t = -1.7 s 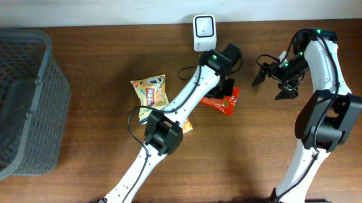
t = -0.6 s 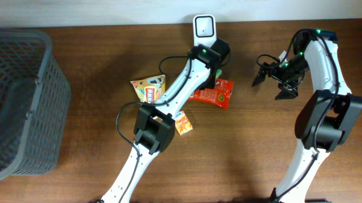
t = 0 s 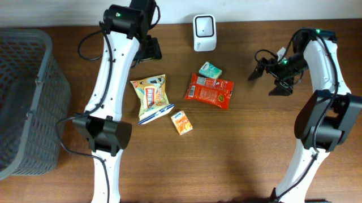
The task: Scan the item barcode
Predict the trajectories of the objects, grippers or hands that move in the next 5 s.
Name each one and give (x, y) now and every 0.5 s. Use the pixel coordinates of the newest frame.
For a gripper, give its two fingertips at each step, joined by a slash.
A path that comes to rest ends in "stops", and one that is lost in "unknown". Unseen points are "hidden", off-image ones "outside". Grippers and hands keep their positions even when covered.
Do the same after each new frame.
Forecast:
red snack bag: (210, 91) (209, 92) (209, 92) (210, 93) (211, 99) (211, 105) (225, 106) (242, 106) (246, 106) (219, 97) (194, 85)
robot's left gripper: (123, 64)/(152, 58) (123, 72)/(151, 68) (144, 74)/(172, 70) (144, 76)/(172, 72) (160, 86)/(185, 84) (164, 86)/(189, 85) (164, 86)/(189, 85) (165, 86)/(190, 85) (224, 101)/(246, 107) (241, 104)/(241, 104) (170, 58)/(170, 58)
robot's right gripper: (248, 80)/(266, 93) (206, 92)/(206, 92) (205, 72)/(222, 76) (201, 90)/(215, 92) (218, 83)/(239, 83) (215, 100)/(216, 100) (248, 89)/(248, 89) (222, 87)/(241, 87) (275, 68)/(302, 79) stops

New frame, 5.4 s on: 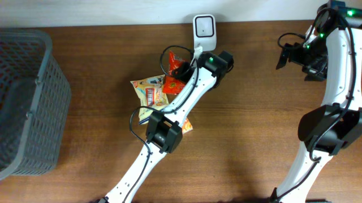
red snack bag: (176, 73) (187, 87) (184, 87) (186, 88) (217, 91) (219, 93) (223, 95) (262, 84) (242, 82) (224, 82) (219, 95)
robot's left gripper: (175, 74)/(175, 75) (178, 75)/(193, 76) (168, 72)/(186, 73) (150, 68)/(168, 66) (149, 68)/(168, 66) (193, 90)/(199, 90) (203, 94)/(205, 94) (167, 88)/(167, 88) (202, 92)/(202, 92) (216, 68)/(217, 68) (218, 94)/(218, 94)
robot's right gripper: (277, 68)/(303, 79) (246, 57)/(267, 69) (203, 64)/(224, 67) (182, 85)/(191, 86) (228, 73)/(228, 73) (229, 77)/(248, 80) (228, 88)/(228, 88) (222, 83)/(235, 82) (247, 80)/(262, 85) (237, 73)/(252, 78) (224, 79)/(238, 84)

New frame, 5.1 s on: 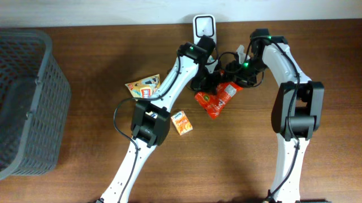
red snack bag: (218, 97) (229, 101) (223, 112) (214, 118) (214, 118) (214, 118) (212, 120) (209, 112) (233, 97) (296, 99) (346, 101)
robot's left gripper: (216, 94)/(216, 94) (168, 70)/(172, 68) (147, 57)/(157, 56) (129, 50)/(155, 44) stops
robot's right gripper: (223, 83)/(232, 86) (251, 75)/(251, 75) (184, 104)/(205, 102) (210, 77)/(237, 84) (232, 77)/(264, 84) (223, 86)/(243, 101) (211, 114)/(226, 130) (212, 120)/(216, 124) (215, 35)/(215, 35) (219, 21)/(220, 21) (359, 91)/outside

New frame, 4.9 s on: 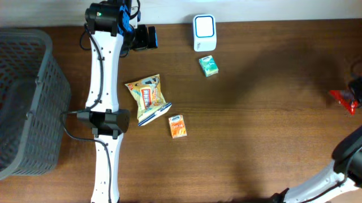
red snack bag: (346, 100) (348, 104) (349, 108) hidden (350, 109) stops
yellow wipes packet: (148, 99) (148, 99) (148, 99) (146, 94) (142, 86) (155, 94) (169, 103) (182, 107) (203, 113) (211, 114) (230, 123)
orange tissue pack: (178, 126) (178, 126) (178, 126) (178, 126) (178, 126) (182, 136) (186, 145) (189, 149) (194, 153) stops
robot's left gripper: (130, 50)/(157, 45) (130, 50)/(157, 45) (126, 43)/(154, 38) (126, 99)/(150, 95) (141, 103)/(141, 103) (133, 80)/(133, 80) (132, 66)/(135, 65) (155, 90)/(155, 90) (138, 87)/(138, 87) (183, 101)/(183, 101) (215, 100)/(215, 100)
robot's right gripper: (359, 92)/(359, 93) outside (329, 55)/(337, 76) (224, 59)/(248, 66) (225, 60)/(249, 66) (236, 68)/(260, 75) (198, 74)/(218, 81) (172, 101)/(174, 101) (212, 120)/(212, 120) (219, 128)/(219, 128) (241, 112)/(241, 112)

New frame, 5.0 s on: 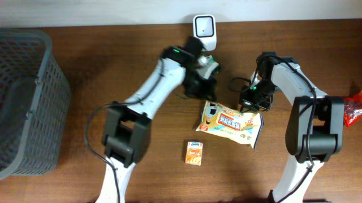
yellow wipes packet: (230, 123) (226, 121) (225, 121) (226, 122) (227, 123) (230, 113) (229, 114) (221, 119) (227, 113) (245, 97) (221, 102)
orange tissue pack: (194, 153) (194, 153) (194, 153) (194, 153) (194, 153) (194, 154) (194, 154) (191, 156) (188, 158) (185, 159) (185, 159)
robot's left gripper: (215, 100)/(215, 100) (194, 112)/(194, 112) (210, 110)/(210, 110) (154, 80)/(163, 78) (143, 85)/(168, 80) (143, 85)/(168, 80) (149, 87)/(174, 82) (184, 105)/(194, 104) (201, 115)/(205, 115) (159, 76)/(169, 74) (147, 77)/(156, 74)
robot's right gripper: (241, 112)/(241, 112) (247, 130)/(247, 130) (235, 140)/(235, 140) (251, 116)/(261, 119) (252, 122)/(259, 125) (264, 81)/(264, 81) (242, 94)/(259, 96) (228, 102)/(235, 104) (222, 115)/(225, 116) (264, 79)/(264, 79) (227, 87)/(227, 87)

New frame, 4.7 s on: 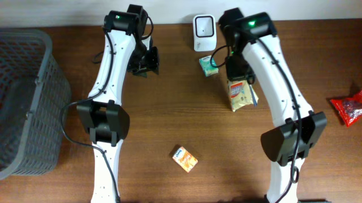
yellow wipes packet: (242, 92) (208, 108) (221, 95) (210, 97) (206, 99) (206, 99) (204, 96) (206, 97) (210, 99) stops
robot's left gripper: (149, 76)/(159, 73) (151, 78)/(158, 77) (214, 106)/(214, 106) (154, 81)/(154, 81) (171, 77)/(171, 77) (168, 99)/(168, 99) (131, 87)/(155, 82) (130, 88)/(155, 83) (130, 88)/(155, 84) (131, 87)/(156, 83) (138, 88)/(163, 84)
robot's right gripper: (246, 79)/(247, 79) (214, 88)/(214, 88) (226, 74)/(226, 74) (196, 74)/(207, 76) (218, 93)/(219, 93) (237, 97)/(249, 99) (220, 98)/(233, 100) (229, 101)/(245, 103) (202, 100)/(202, 100) (192, 99)/(193, 99) (220, 103)/(222, 103)

